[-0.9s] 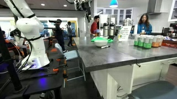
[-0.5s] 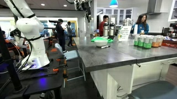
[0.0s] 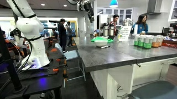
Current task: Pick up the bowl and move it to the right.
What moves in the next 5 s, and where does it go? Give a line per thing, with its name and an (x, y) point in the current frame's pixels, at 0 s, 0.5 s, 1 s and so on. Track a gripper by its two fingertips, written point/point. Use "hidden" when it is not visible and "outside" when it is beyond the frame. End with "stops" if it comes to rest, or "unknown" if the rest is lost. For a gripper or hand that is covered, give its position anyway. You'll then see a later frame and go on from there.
white bowl: (101, 43) (101, 43) (101, 43) (101, 43) (100, 43) (100, 43) (102, 41) (107, 40) (114, 43) (117, 44) (119, 46)
gripper: (94, 21)/(92, 23) (105, 32)/(103, 32) (106, 36)/(104, 34) (107, 39)/(103, 38) (106, 45)/(102, 43) (104, 46)/(103, 45) (105, 41)/(104, 41) (111, 40)/(110, 40) (116, 45)/(116, 45) (119, 46)/(119, 46) (118, 49)/(118, 49)

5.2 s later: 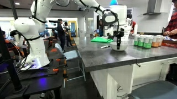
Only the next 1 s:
gripper: (119, 49)/(119, 49) (121, 44)/(120, 42) (117, 34)/(115, 33)

